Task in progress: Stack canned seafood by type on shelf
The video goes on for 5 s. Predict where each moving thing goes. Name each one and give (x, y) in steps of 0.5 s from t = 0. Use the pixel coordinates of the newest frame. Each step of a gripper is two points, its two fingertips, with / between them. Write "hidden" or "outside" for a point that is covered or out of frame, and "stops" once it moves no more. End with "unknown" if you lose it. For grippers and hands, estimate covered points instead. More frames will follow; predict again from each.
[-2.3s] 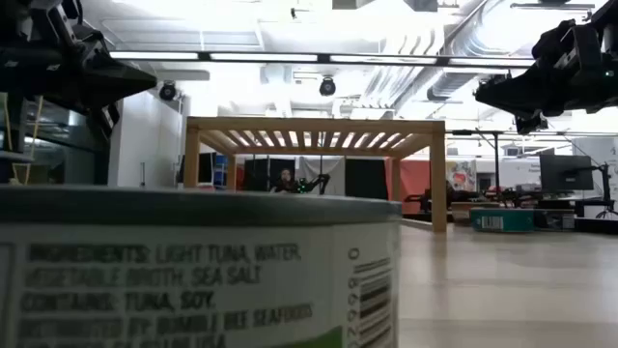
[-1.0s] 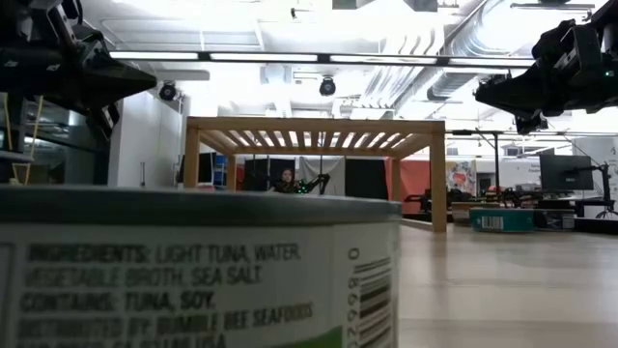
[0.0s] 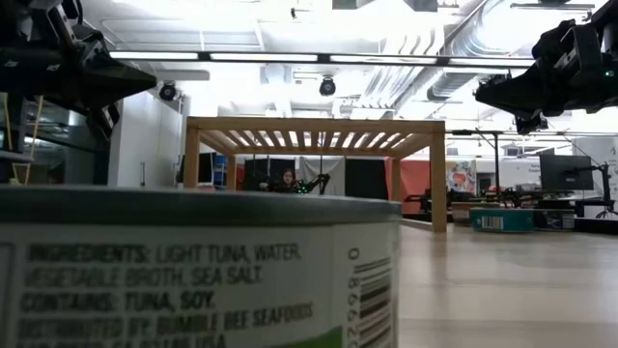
blue and pink seafood can: hidden hidden hidden hidden hidden hidden hidden hidden (511, 230) (420, 227) (351, 225)
robot's left gripper: (155, 83)/(155, 83) (155, 83)/(155, 83) (155, 83)/(155, 83) (155, 83)/(155, 83) (156, 74)/(156, 74) (157, 36)/(157, 36) (231, 17)/(231, 17) (282, 11)/(282, 11) (273, 51)/(273, 51) (265, 133)/(265, 133) (292, 200)/(292, 200)
robot's right gripper: (474, 99)/(474, 99) (474, 99)/(474, 99) (474, 99)/(474, 99) outside outside (492, 11)/(492, 11) outside outside (558, 217)/(558, 217) (384, 147)/(384, 147) (458, 229)/(458, 229)

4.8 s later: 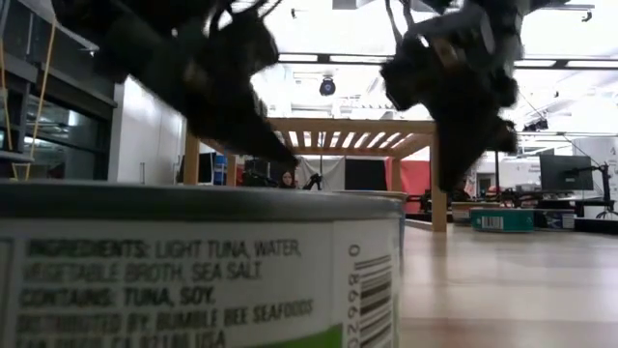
blue and pink seafood can: (351, 225) (351, 225) (340, 224) (335, 224) (327, 215) (297, 168) (301, 160) (327, 180) (348, 195) stops
robot's left gripper: (296, 170)/(296, 170) (301, 191)/(301, 191) (304, 194)/(304, 194) (270, 204)/(270, 204) (277, 237)/(277, 237) (270, 243)/(270, 243) (292, 221)/(292, 221) (286, 215)/(286, 215) (234, 83)/(234, 83) outside outside
robot's right gripper: (447, 196)/(447, 196) (421, 228)/(421, 228) (397, 217)/(397, 217) (393, 215)/(393, 215) (377, 203)/(377, 203) (310, 123)/(310, 123) (296, 113)/(296, 113) (294, 104)/(294, 104) (347, 37)/(336, 62) (379, 133)/(327, 143) (387, 179)/(327, 175)

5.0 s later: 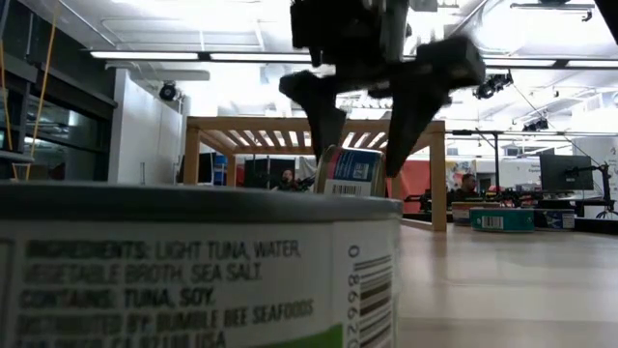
blue and pink seafood can: (348, 195) (322, 136) (332, 44) (397, 58) (392, 103) (385, 118) (384, 120) (379, 127) stops
robot's right gripper: (387, 179)/(327, 175) (341, 149)/(315, 145) (341, 43)/(336, 42) (435, 55)/(438, 47) (399, 110)/(398, 99) (394, 122)/(393, 110) (392, 126)/(390, 110) (389, 116)/(390, 102) (404, 94)/(410, 94) (531, 124)/(532, 126) outside

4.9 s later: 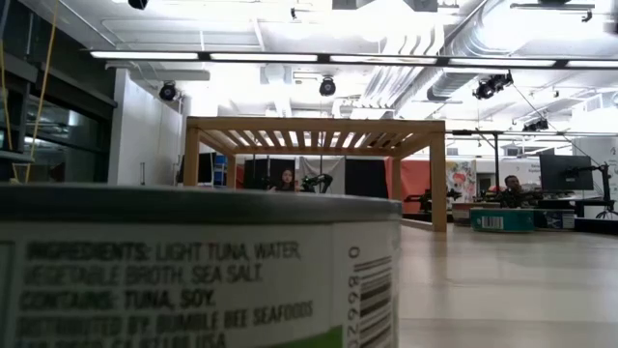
blue and pink seafood can: hidden hidden hidden (405, 224) (367, 220) (370, 220) (333, 207) (302, 196) (298, 196) (302, 196) (319, 114)
robot's left gripper: outside (244, 30)/(244, 30) (245, 65)/(245, 65) (257, 116)/(257, 116) (325, 164)/(325, 164) (340, 206)/(340, 206) (329, 223)/(329, 223) (268, 193)/(268, 193) (229, 41)/(229, 41) outside outside
robot's right gripper: outside outside outside (409, 199)/(409, 199) (436, 186)/(436, 186) (425, 219)/(425, 219) (360, 143)/(360, 143) (325, 59)/(325, 62) (293, 109)/(282, 131) (326, 182)/(302, 187) (315, 73)/(309, 76)

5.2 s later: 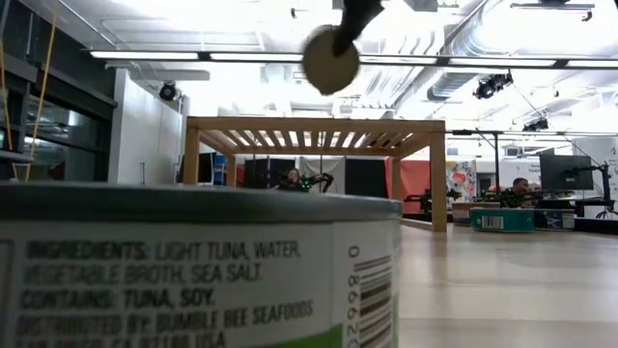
blue and pink seafood can: (330, 60) (399, 64) (420, 85) (414, 93) (407, 101) (401, 109) (383, 79) (389, 102) (391, 120) (393, 121) (382, 117)
robot's right gripper: (338, 57)/(339, 53) (397, 65)/(399, 58) (421, 88)/(422, 78) (405, 102)/(406, 92) (400, 107)/(401, 97) (397, 106)/(399, 96) (381, 74)/(385, 65) (387, 95)/(394, 90) (383, 115)/(389, 110) (388, 120)/(391, 115) (380, 88)/(383, 84)

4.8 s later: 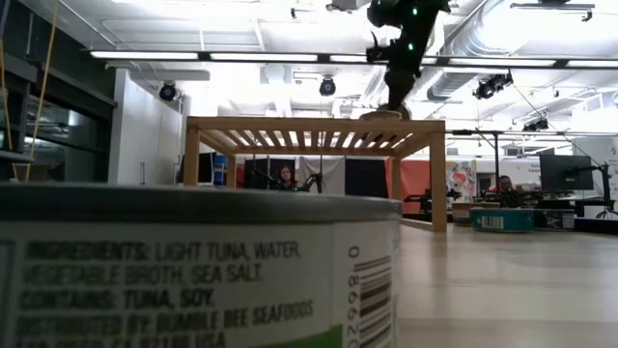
blue and pink seafood can: (394, 120) (363, 113) (339, 108) (353, 111) (383, 107) (391, 112) (393, 104) (399, 61) (414, 22) (400, 61) (386, 76)
robot's right gripper: (389, 111)/(392, 107) (361, 82)/(366, 81) (338, 101)/(343, 98) (344, 102)/(349, 99) (381, 101)/(386, 98) (391, 106)/(394, 103) (391, 105)/(393, 103) (384, 44)/(386, 45) (442, 17)/(440, 21) (402, 64)/(402, 51) (385, 75)/(384, 64)

